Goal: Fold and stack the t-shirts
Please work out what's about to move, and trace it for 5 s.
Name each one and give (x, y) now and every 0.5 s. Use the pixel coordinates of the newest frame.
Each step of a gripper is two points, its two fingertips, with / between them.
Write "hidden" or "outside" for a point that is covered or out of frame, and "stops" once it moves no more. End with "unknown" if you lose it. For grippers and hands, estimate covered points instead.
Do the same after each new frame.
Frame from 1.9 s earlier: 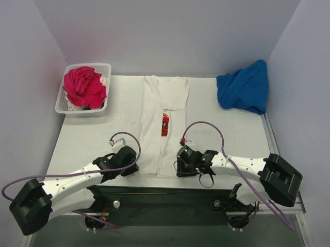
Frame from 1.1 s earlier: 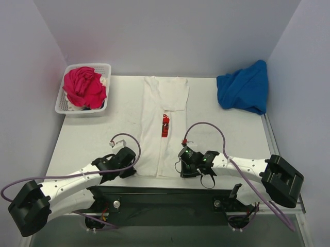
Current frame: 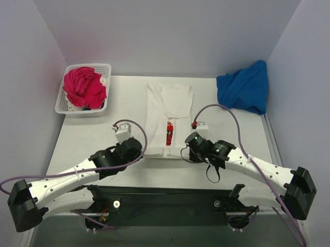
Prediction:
white t-shirt with red print: (169, 121) (169, 117) (169, 113) stops
robot's left gripper: (140, 150)/(140, 150) (143, 123)/(143, 123) (147, 111)/(147, 111) (139, 108)/(149, 105) (140, 99)/(151, 96) (149, 119)/(158, 118) (151, 116)/(160, 115) (143, 100)/(152, 98) (139, 123)/(149, 120) (141, 135)/(149, 130) (143, 135)/(149, 130)
robot's right gripper: (191, 154)/(193, 154) (192, 129)/(193, 129) (190, 118)/(191, 118) (186, 103)/(191, 104) (187, 109)/(193, 110) (180, 119)/(184, 119) (178, 115)/(182, 116) (189, 101)/(194, 102) (194, 125)/(202, 127) (190, 135)/(197, 137) (189, 133)/(195, 135)

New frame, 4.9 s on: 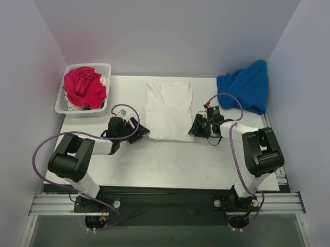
white t-shirt with red print: (169, 112) (169, 112) (169, 112) (169, 112) (169, 115) (170, 123) (170, 132) (171, 135) (172, 133) (174, 131) (172, 127)
robot's left gripper: (142, 136)/(149, 130) (144, 131)/(149, 127) (145, 134)/(150, 130) (146, 135)/(150, 131) (149, 133)/(149, 132) (148, 135)/(148, 135) (139, 151)/(139, 151) (139, 147)/(139, 147) (142, 138)/(142, 138) (149, 119)/(149, 119) (152, 111)/(153, 110)
robot's right gripper: (189, 133)/(196, 135) (189, 133)/(195, 134) (190, 133)/(195, 135) (189, 135)/(194, 137) (189, 139)/(191, 139) (190, 148)/(191, 148) (192, 157)/(193, 157) (196, 156)/(198, 156) (198, 146)/(200, 147) (200, 125)/(202, 125) (195, 119)/(197, 120)

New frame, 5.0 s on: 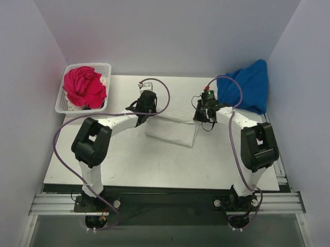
robot's left gripper: (151, 109)/(154, 109) (146, 98)/(156, 97) (150, 109)/(159, 108) (151, 108)/(158, 107) (155, 101)/(163, 100) (150, 98)/(157, 96) (154, 98)/(162, 97) (157, 106)/(166, 106) (150, 111)/(158, 110) (150, 114)/(159, 113) (148, 132)/(157, 131)
robot's right gripper: (194, 118)/(197, 119) (194, 104)/(199, 106) (182, 116)/(188, 117) (186, 111)/(191, 112) (188, 108)/(193, 109) (191, 106)/(196, 107) (192, 109)/(197, 110) (189, 118)/(195, 119) (194, 111)/(199, 112) (184, 115)/(190, 115) (184, 126)/(189, 126)

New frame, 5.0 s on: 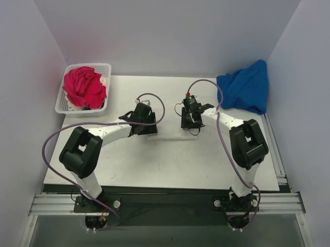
white t-shirt with red print: (172, 122) (171, 122) (171, 122) (170, 123) (169, 123) (169, 123) (169, 123) (168, 123) (167, 123) (173, 128) (201, 138)
robot's left gripper: (148, 132)/(157, 131) (145, 134)/(154, 133) (148, 131)/(157, 130) (146, 142)/(155, 141) (137, 145)/(147, 144) (134, 138)/(144, 137) (129, 135)/(139, 133) (127, 135)/(137, 132) stops
robot's right gripper: (184, 127)/(189, 127) (183, 130)/(188, 131) (183, 130)/(188, 131) (183, 131)/(188, 131) (182, 130)/(187, 131) (184, 126)/(192, 126) (192, 118)/(205, 121) (186, 118)/(196, 123) (181, 117)/(186, 119) (189, 124)/(191, 124) (223, 137)/(225, 137)

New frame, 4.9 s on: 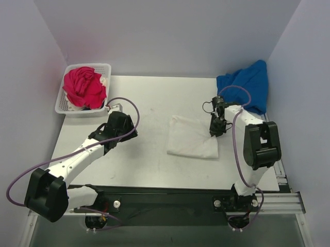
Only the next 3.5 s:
white t-shirt with red print: (193, 138) (222, 139) (242, 135) (250, 132) (253, 131) stops
robot's right gripper: (213, 136)/(215, 136) (246, 138)/(248, 139) (265, 134)/(267, 134) (269, 126)/(271, 126) (275, 120)/(284, 122) (250, 115)/(260, 116) (224, 118)/(236, 120) (209, 128)/(217, 129)

